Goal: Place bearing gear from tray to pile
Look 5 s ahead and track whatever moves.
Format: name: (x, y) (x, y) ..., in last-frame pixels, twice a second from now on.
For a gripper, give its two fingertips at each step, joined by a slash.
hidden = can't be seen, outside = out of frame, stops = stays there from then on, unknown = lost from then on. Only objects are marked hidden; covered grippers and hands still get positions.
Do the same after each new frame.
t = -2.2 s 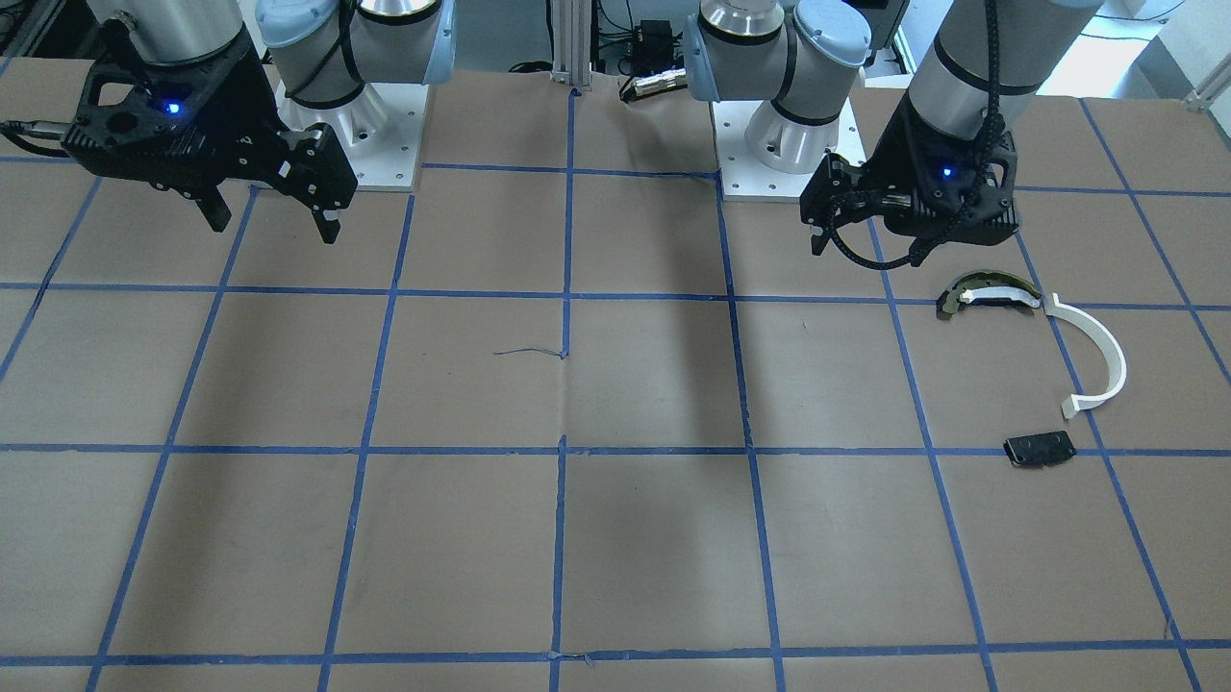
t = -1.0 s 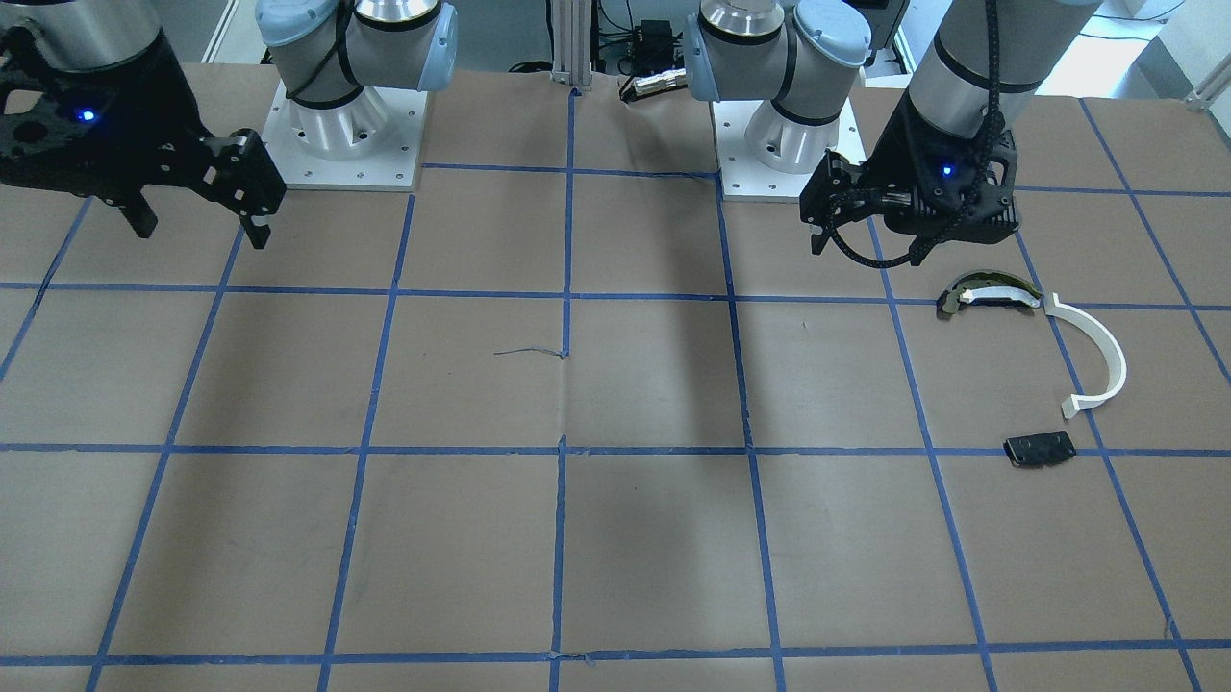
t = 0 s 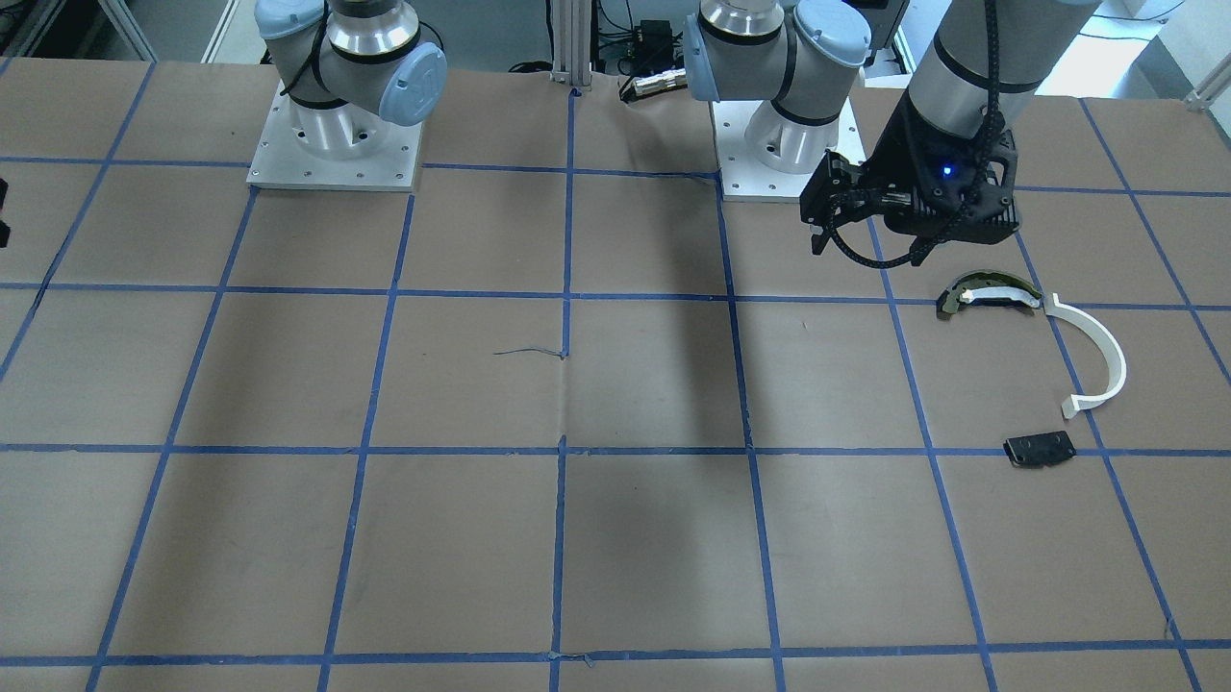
robot's right gripper: outside outside outside outside outside outside outside outside outside outside (231, 367)/(204, 369)

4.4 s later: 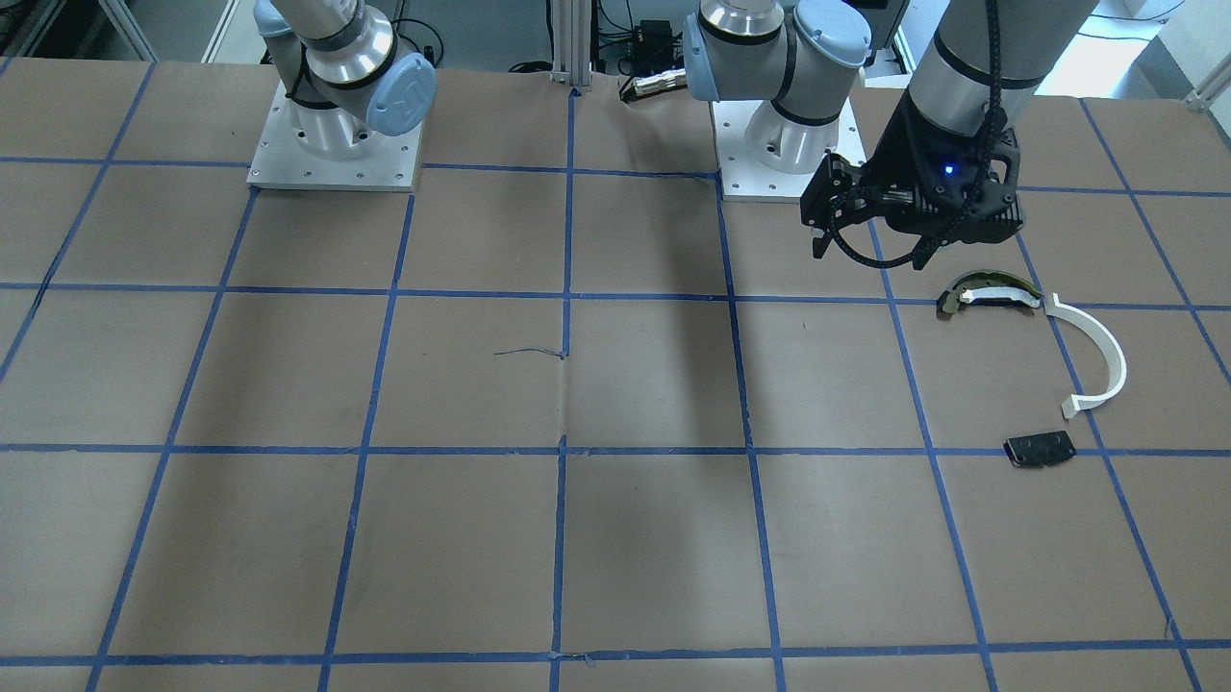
robot's left gripper: (909, 263)/(819, 253) (906, 265)/(816, 255) (897, 267)/(809, 255) (893, 281)/(806, 268) (900, 279)/(813, 269) (879, 293)/(793, 285) (776, 375)/(696, 363) (690, 431)/(619, 414) (650, 443)/(584, 424) (639, 441)/(585, 424) (632, 439)/(593, 427)
robot's right gripper: outside (152, 368)/(125, 371) (431, 382)/(407, 380) (568, 411)/(547, 409) (583, 414)/(555, 412) (502, 422)/(444, 420) (184, 375)/(110, 386) outside outside outside outside

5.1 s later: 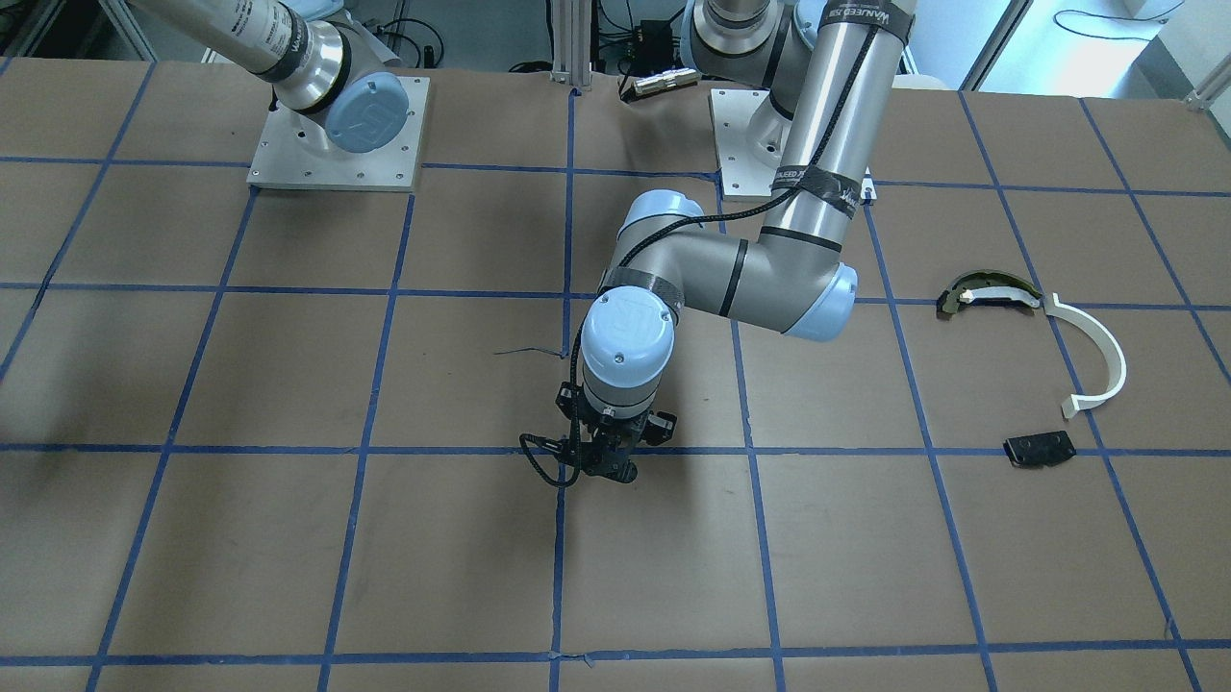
robot's left gripper: (632, 439)/(593, 427) (629, 441)/(595, 431) (626, 445)/(609, 439) (753, 466)/(734, 462) (968, 456)/(950, 453) (1040, 390)/(1024, 388) (1049, 369)/(1035, 367) (1041, 372)/(1027, 370) (1060, 375)/(1015, 368) (1061, 399)/(997, 389) (996, 415)/(926, 410)
robot's right gripper: outside outside outside outside outside outside outside outside (195, 309)/(176, 322) (458, 330)/(441, 339) (567, 358)/(551, 366)

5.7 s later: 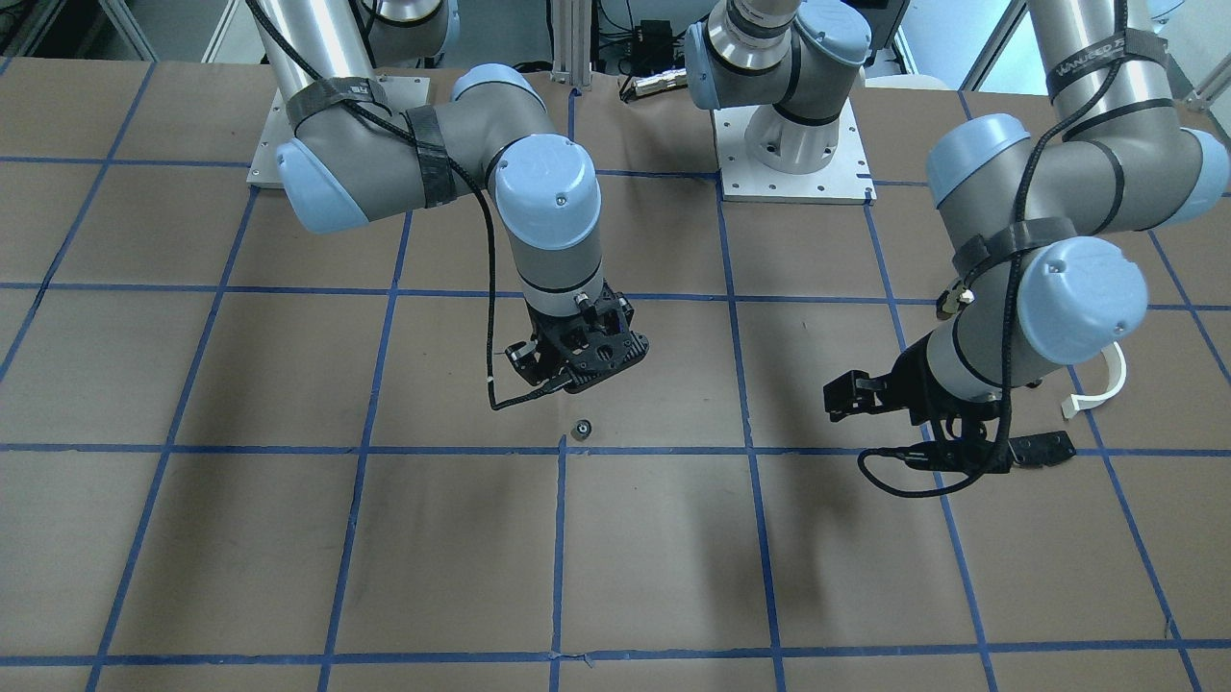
robot's left gripper: (892, 418)/(819, 413) (842, 409)/(769, 399) (782, 416)/(710, 402) (681, 417)/(613, 401) (638, 432)/(574, 414) (625, 436)/(576, 421) (609, 434)/(589, 428) (648, 443)/(630, 439) (853, 465)/(835, 461) (1026, 432)/(1009, 427) (1055, 390)/(1039, 386)
robot's right gripper: (603, 362)/(552, 388) (573, 341)/(495, 374) (395, 287)/(295, 302) (333, 244)/(230, 249) (324, 247)/(223, 243) (318, 259)/(217, 251) (364, 264)/(264, 255) (362, 265)/(260, 259) (353, 269)/(249, 265) stops

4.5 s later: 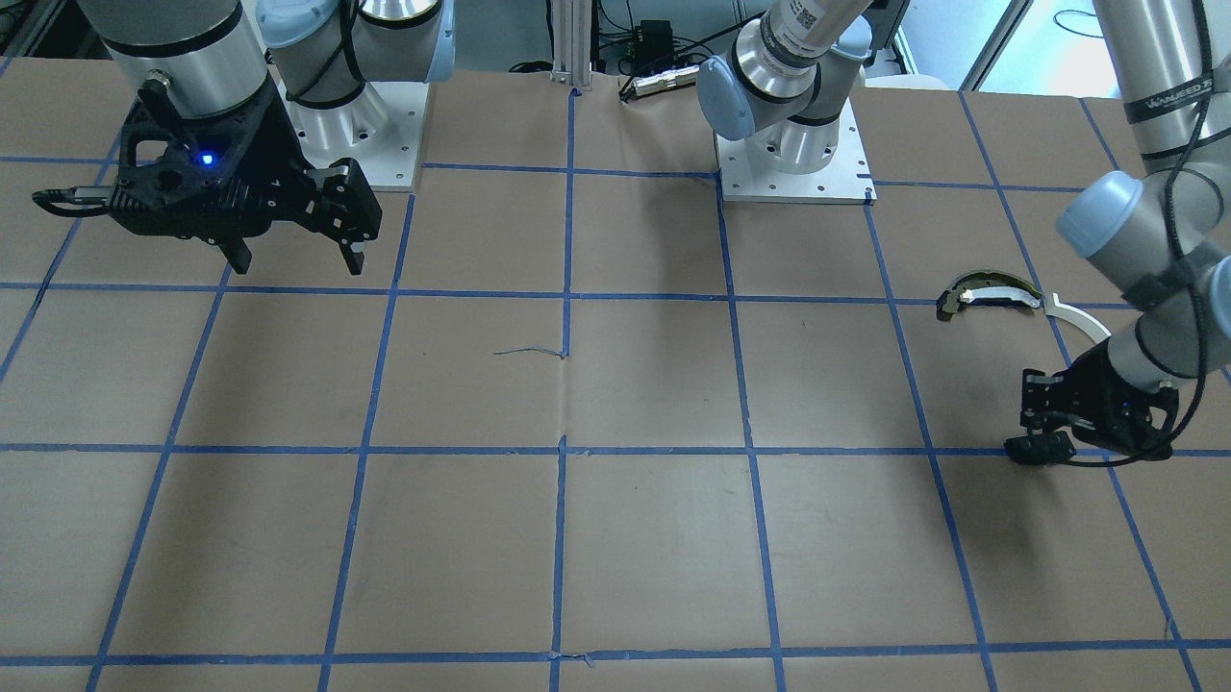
robot's left gripper: (1030, 430)/(1012, 425) (1054, 389)/(1039, 386) (1030, 386)/(1015, 383) (1026, 384)/(1011, 381) (1025, 381)/(1009, 379) (1064, 373)/(1009, 364) (1122, 369)/(1052, 361) (1031, 325)/(941, 317) (902, 283)/(812, 278) (878, 264)/(788, 262) (887, 261)/(797, 259)

